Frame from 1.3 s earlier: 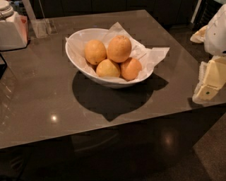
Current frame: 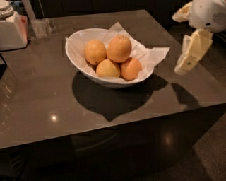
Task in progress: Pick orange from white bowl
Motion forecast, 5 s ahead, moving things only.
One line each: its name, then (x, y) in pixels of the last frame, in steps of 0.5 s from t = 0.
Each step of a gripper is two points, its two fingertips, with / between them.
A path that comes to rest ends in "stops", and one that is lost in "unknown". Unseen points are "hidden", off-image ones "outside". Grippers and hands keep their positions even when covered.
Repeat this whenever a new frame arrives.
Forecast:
robot gripper: (179, 72)/(173, 18) (163, 62)/(156, 14) (147, 51)/(138, 10) (133, 53)/(125, 17) (127, 56)/(118, 26) (126, 58)/(119, 28) (125, 59)/(119, 30) (125, 60)/(120, 33) (122, 60)/(119, 36) stops

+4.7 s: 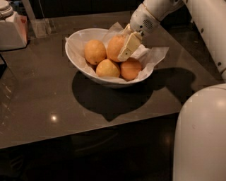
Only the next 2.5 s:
large orange: (119, 48) (120, 48) (121, 48) (127, 46) (129, 46) (134, 48)
robot gripper: (121, 59)/(119, 38) (122, 59)/(120, 37) (123, 59)/(121, 37) (129, 60)/(127, 34) (130, 61)/(128, 34) (133, 66)/(132, 33)

